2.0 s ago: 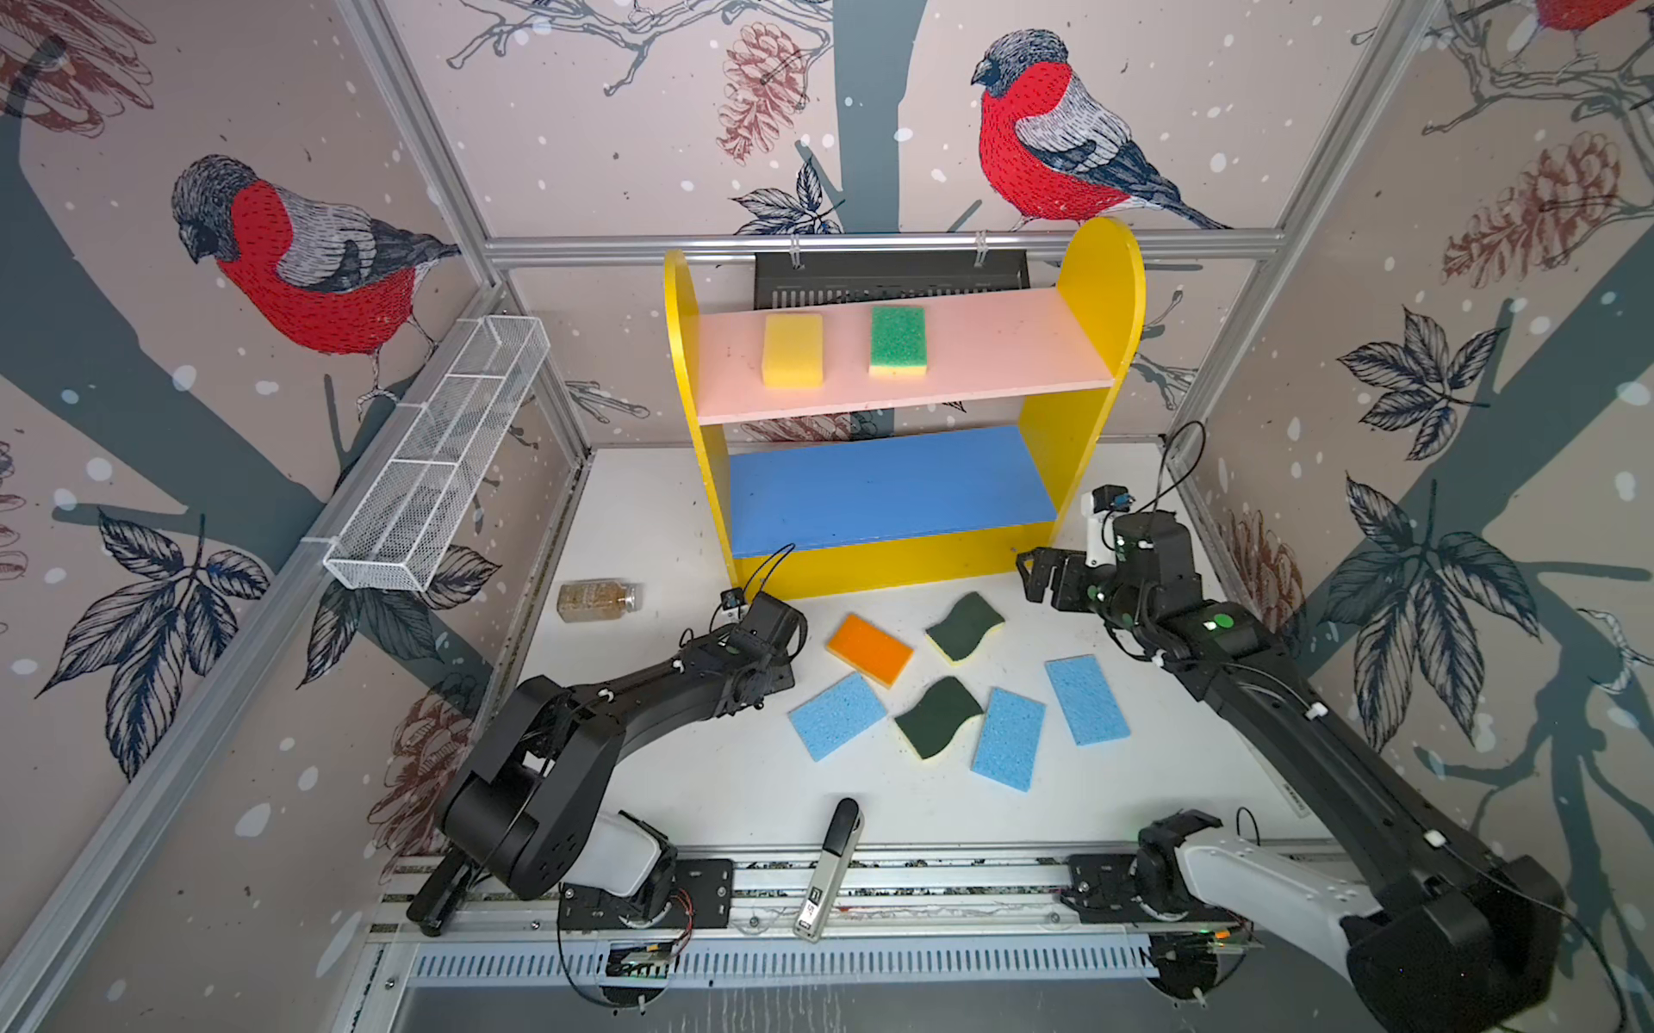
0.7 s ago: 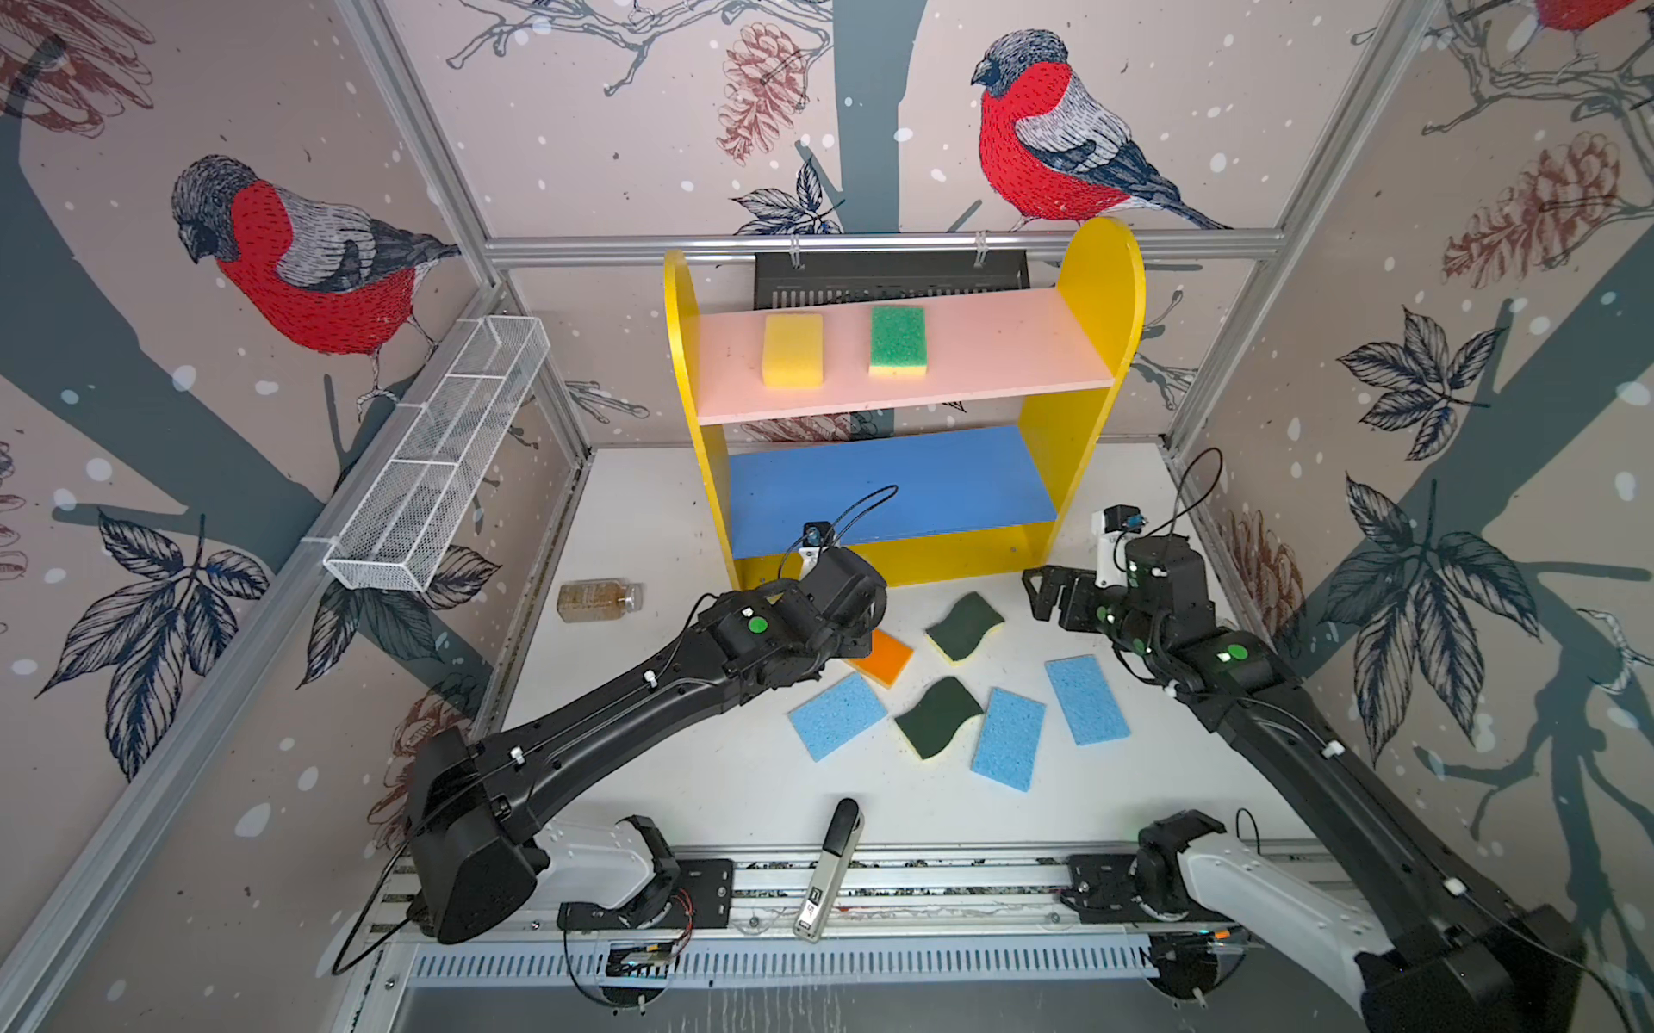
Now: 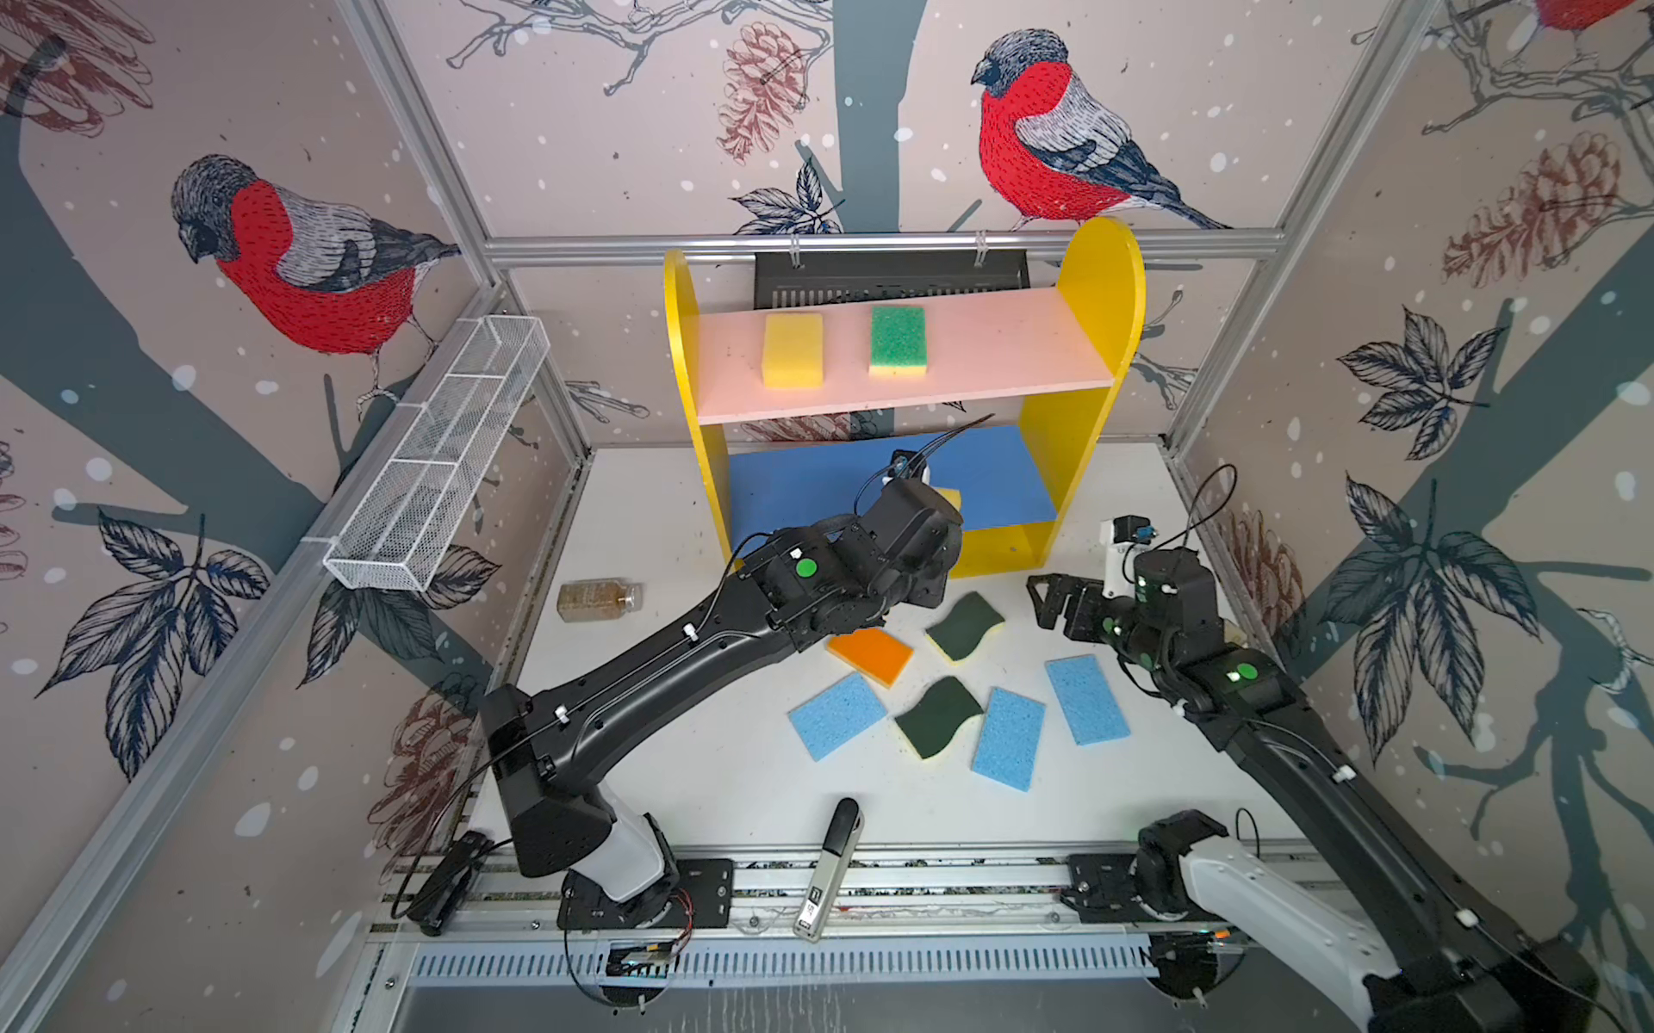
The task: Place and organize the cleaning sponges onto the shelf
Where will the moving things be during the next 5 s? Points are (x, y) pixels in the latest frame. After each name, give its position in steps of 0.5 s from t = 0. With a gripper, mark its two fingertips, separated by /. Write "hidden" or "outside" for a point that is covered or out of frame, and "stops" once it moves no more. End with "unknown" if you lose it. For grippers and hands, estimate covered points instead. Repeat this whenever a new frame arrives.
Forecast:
yellow sponge: (936, 516) (1008, 449) (1025, 387) (1040, 347) (1037, 333) (1018, 318) (1016, 310) (1018, 307) (1024, 316) (1026, 329) (1027, 342)
robot's left gripper: (895, 547)/(941, 556) (960, 476)/(1008, 489) (983, 416)/(1031, 429) (997, 371)/(1046, 381) (1008, 361)/(1056, 368) (993, 349)/(1042, 350) (988, 341)/(1042, 338) stops
robot's right gripper: (1031, 581)/(1091, 589) (1032, 584)/(1091, 593) (1029, 588)/(1087, 597) (1028, 590)/(1086, 599) (1029, 599)/(1086, 608) stops

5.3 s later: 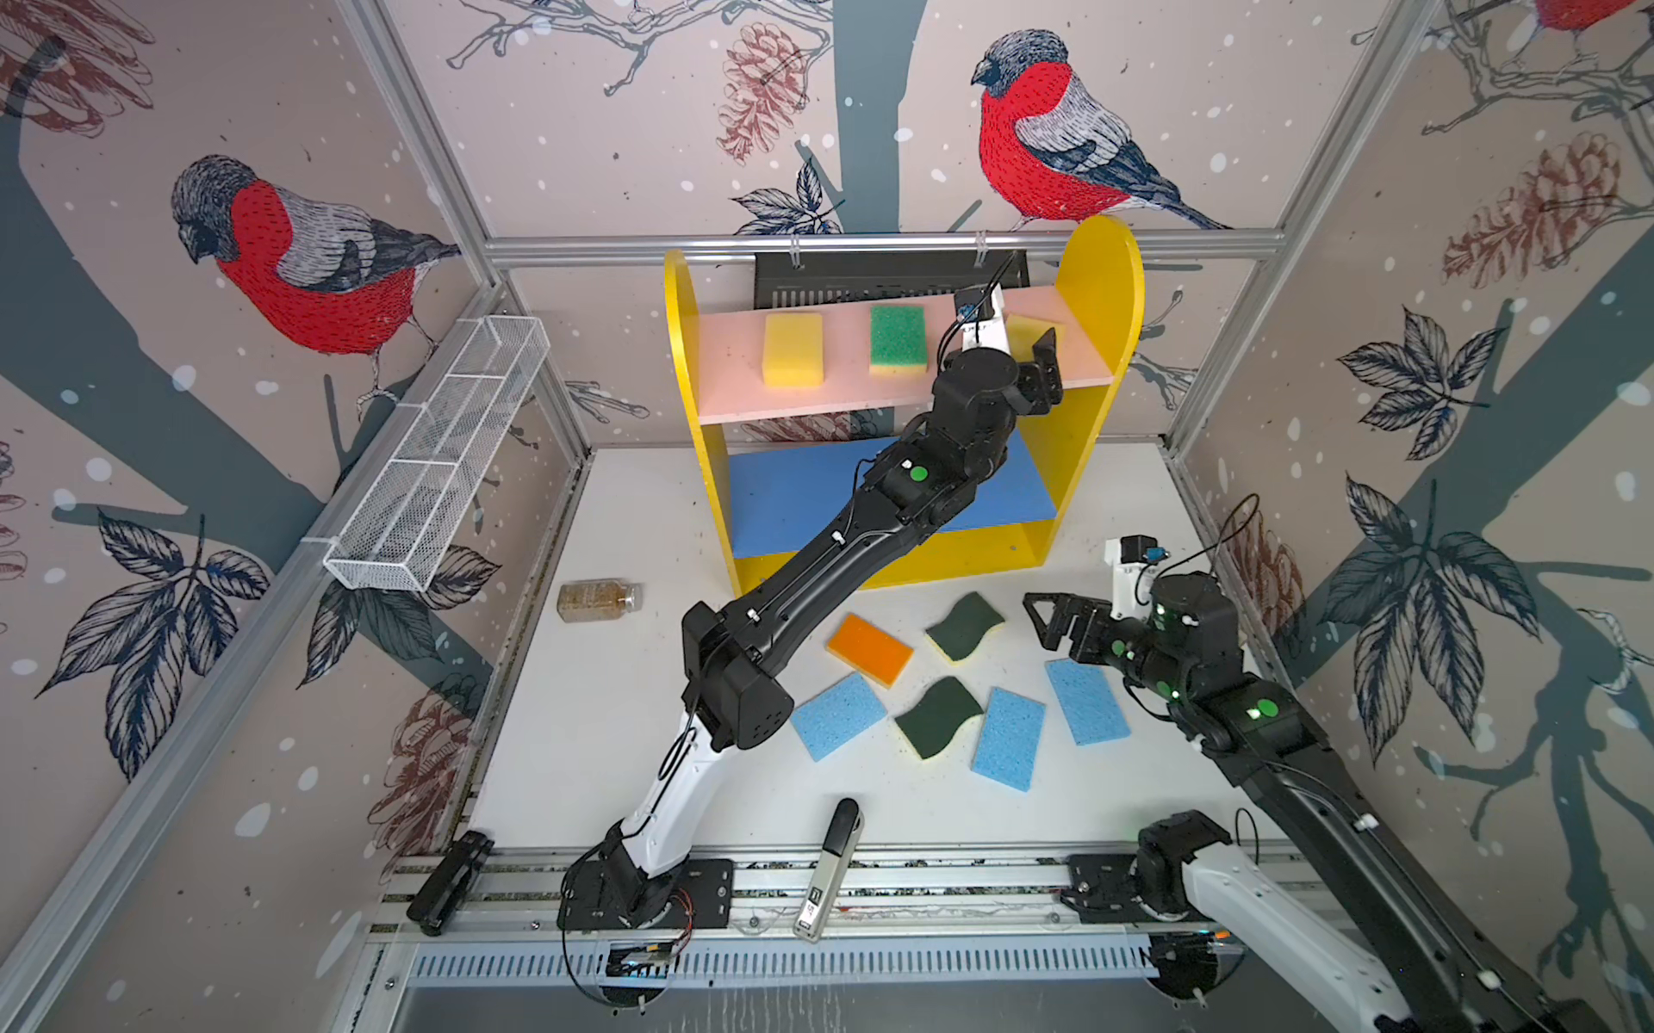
robot's left gripper: (990, 338)/(1050, 332) (975, 338)/(1035, 331) (978, 314)/(1041, 310) (933, 342)/(998, 350) (787, 452)/(848, 460) (744, 488)/(804, 492) (715, 498)/(776, 500) stops
robot's right gripper: (1027, 598)/(1080, 606) (1032, 582)/(1087, 588) (1026, 556)/(1081, 558) (1034, 495)/(1081, 496) (1041, 436)/(1082, 437) (1021, 408)/(1057, 408) (1029, 387)/(1065, 388) (1045, 379)/(1081, 381) (1045, 371)/(1079, 373) (1052, 358)/(1088, 361) (1057, 350)/(1095, 353)

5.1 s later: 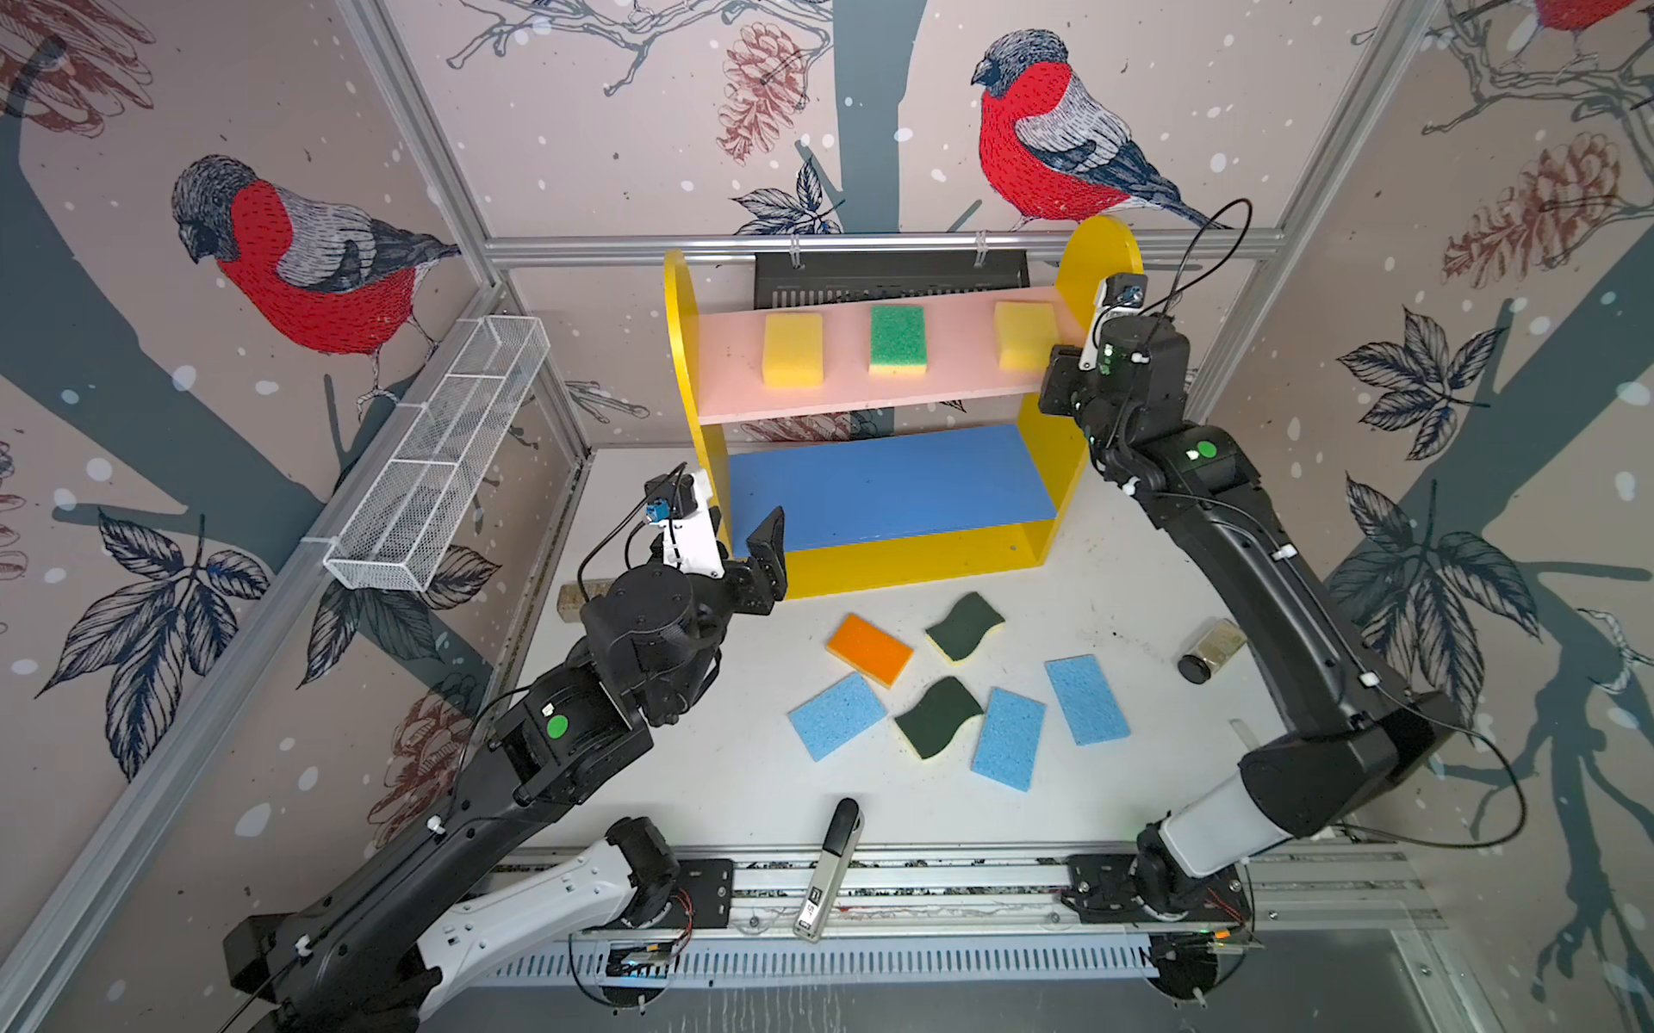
robot's left gripper: (720, 509)/(780, 511) (719, 509)/(779, 511) (715, 510)/(775, 510) (710, 512)/(770, 512) (685, 515)/(747, 513) (687, 514)/(751, 514) (689, 514)/(753, 515) (688, 512)/(753, 512) (686, 511)/(752, 510) stops
robot's right gripper: (1054, 350)/(1091, 353) (1067, 344)/(1106, 348) (1055, 342)/(1095, 346) (962, 345)/(1002, 340) (913, 364)/(950, 356) (908, 374)/(944, 366) (923, 367)/(958, 360) (936, 372)/(971, 366) (895, 380)/(967, 359) (878, 374)/(950, 352) (873, 368)/(946, 346)

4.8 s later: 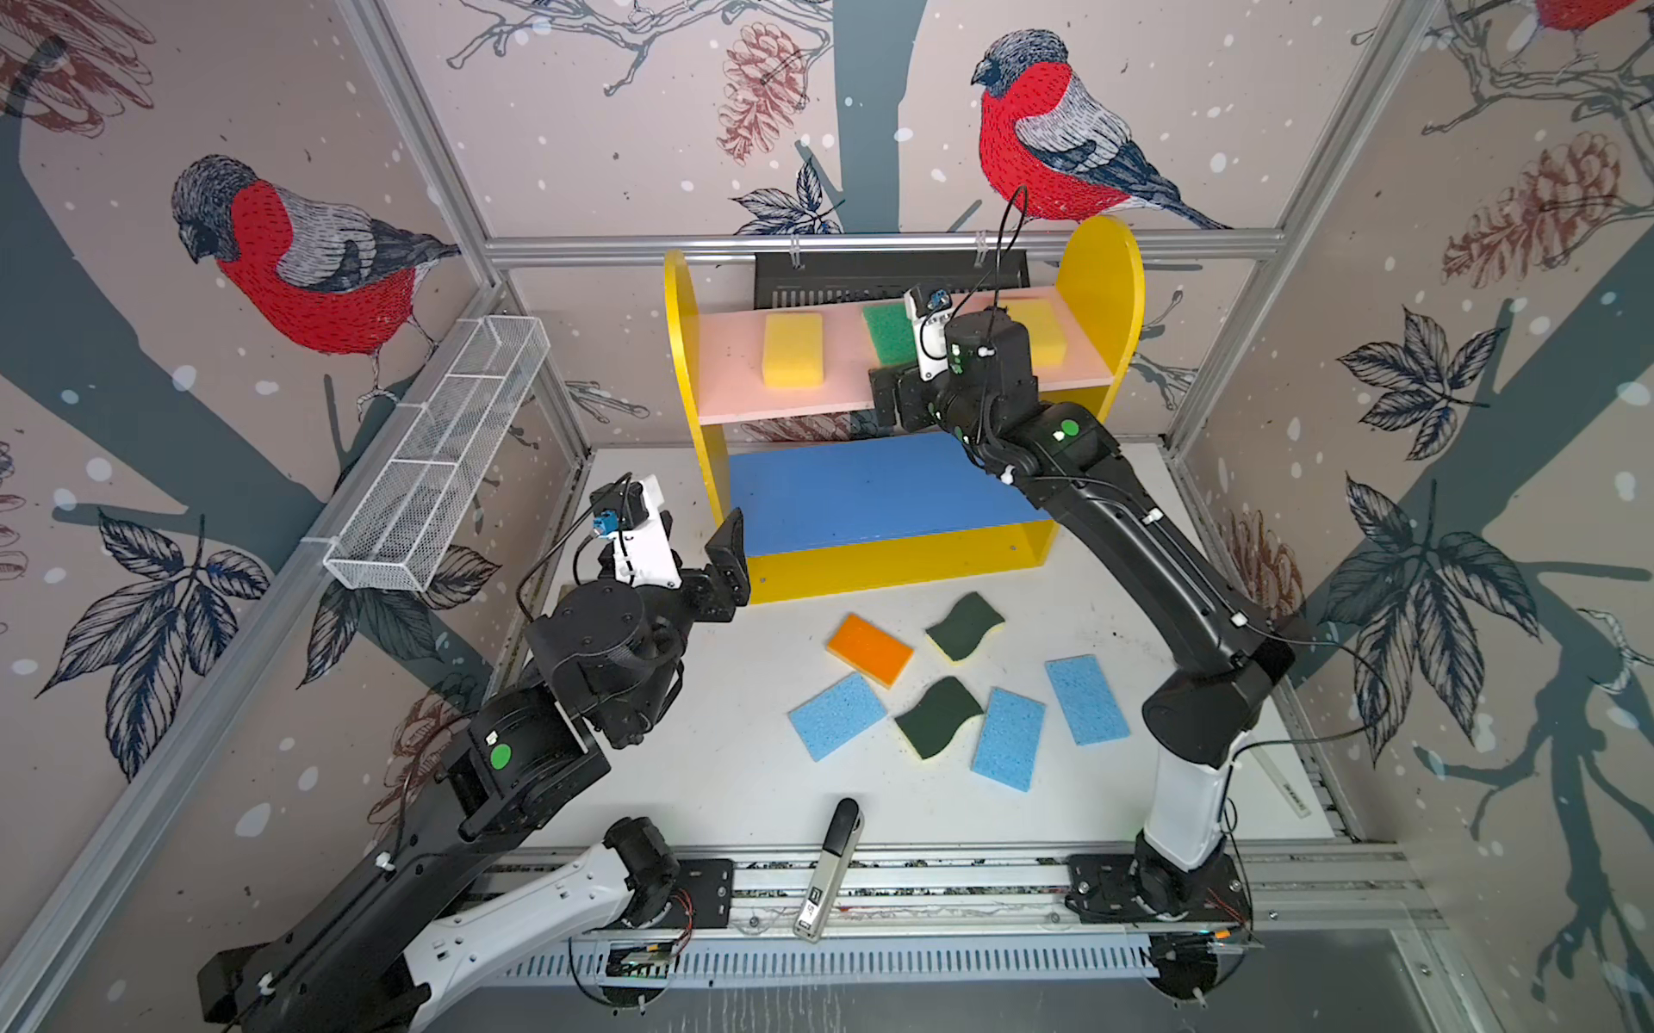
robot's left gripper: (673, 513)/(741, 512) (670, 514)/(738, 512) (662, 514)/(730, 512) (660, 514)/(729, 511) (660, 515)/(728, 513) (660, 518)/(729, 514) (665, 513)/(735, 510) (675, 489)/(744, 486) (701, 492)/(768, 490) (711, 557)/(776, 557) (737, 628)/(798, 633)
robot's right gripper: (871, 374)/(943, 350) (868, 363)/(940, 342) (870, 353)/(925, 338) (888, 352)/(936, 341) (886, 354)/(938, 341) (881, 354)/(947, 337) (883, 354)/(959, 332) (980, 408)/(1061, 390) (1063, 519)/(1136, 519) (1055, 565)/(1122, 573) (1048, 595)/(1112, 607)

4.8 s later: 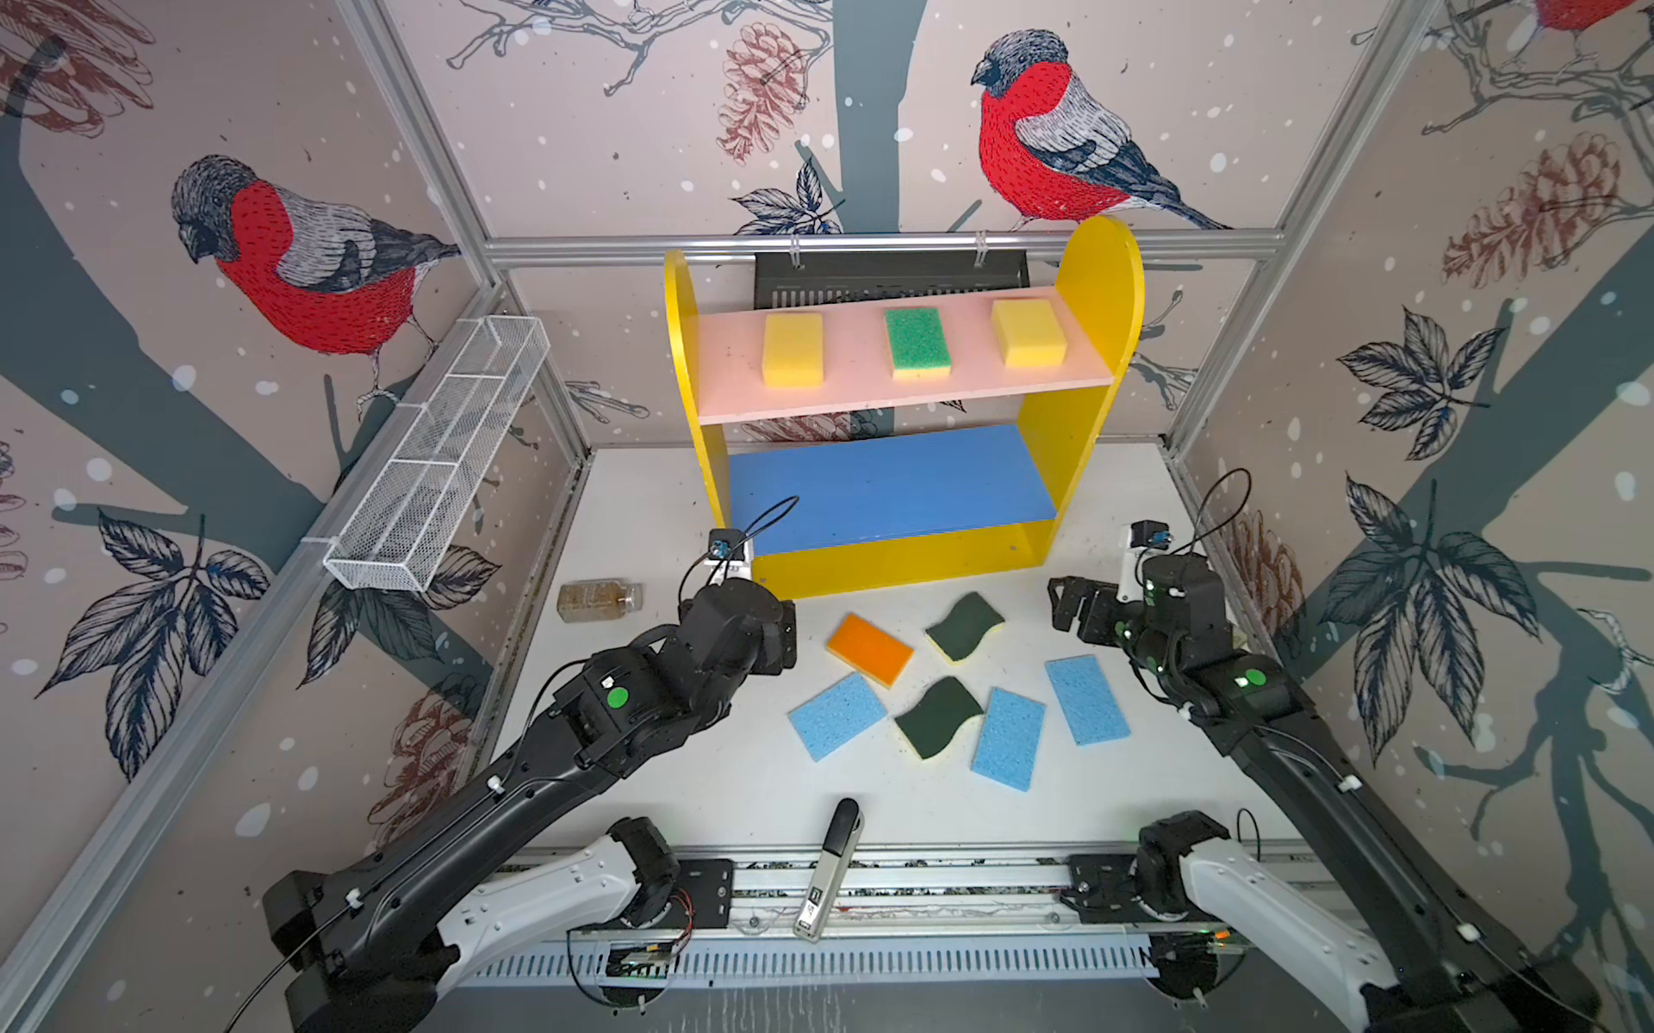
robot's left gripper: (728, 602)/(789, 605) (757, 652)/(815, 660) (802, 660)/(856, 669) (870, 694)/(915, 731) (903, 702)/(941, 754) (903, 713)/(937, 768) (905, 719)/(935, 771) (918, 714)/(946, 761) (919, 712)/(944, 748) (909, 696)/(940, 720) (864, 649)/(903, 661)
robot's right gripper: (1052, 583)/(1117, 594) (1045, 611)/(1107, 625) (1035, 619)/(1093, 638) stops

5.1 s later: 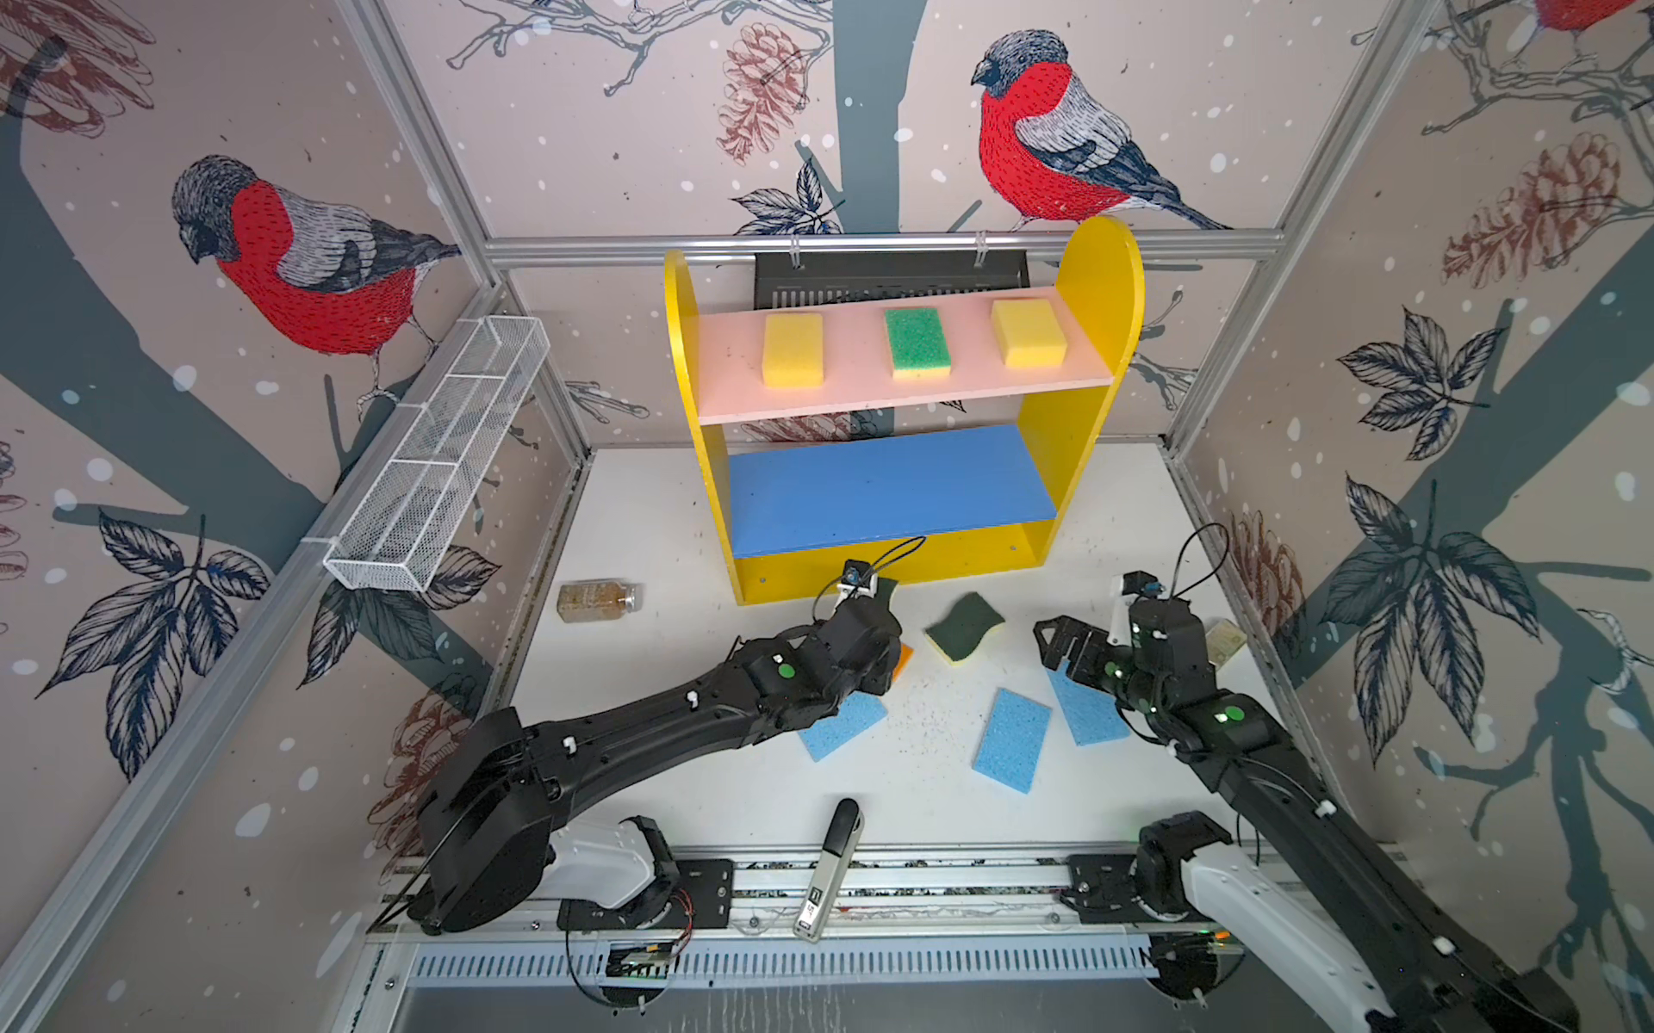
robot's left gripper: (851, 635)/(891, 644) (814, 581)/(855, 584) (785, 550)/(825, 551) (783, 524)/(821, 525) (781, 510)/(818, 509) (783, 508)/(821, 508) (779, 510)/(822, 508) (775, 505)/(825, 503) (771, 503)/(825, 501) (763, 522)/(819, 524) (758, 565)/(813, 569)
robot's right gripper: (1038, 627)/(1093, 647) (1035, 621)/(1090, 640) (1032, 620)/(1088, 639) (1029, 619)/(1084, 638) (1026, 618)/(1082, 637) (1023, 615)/(1078, 634) (1021, 614)/(1076, 633) (1020, 613)/(1075, 632) (1003, 617)/(1058, 631) (971, 624)/(1028, 630) (960, 634)/(1017, 647)

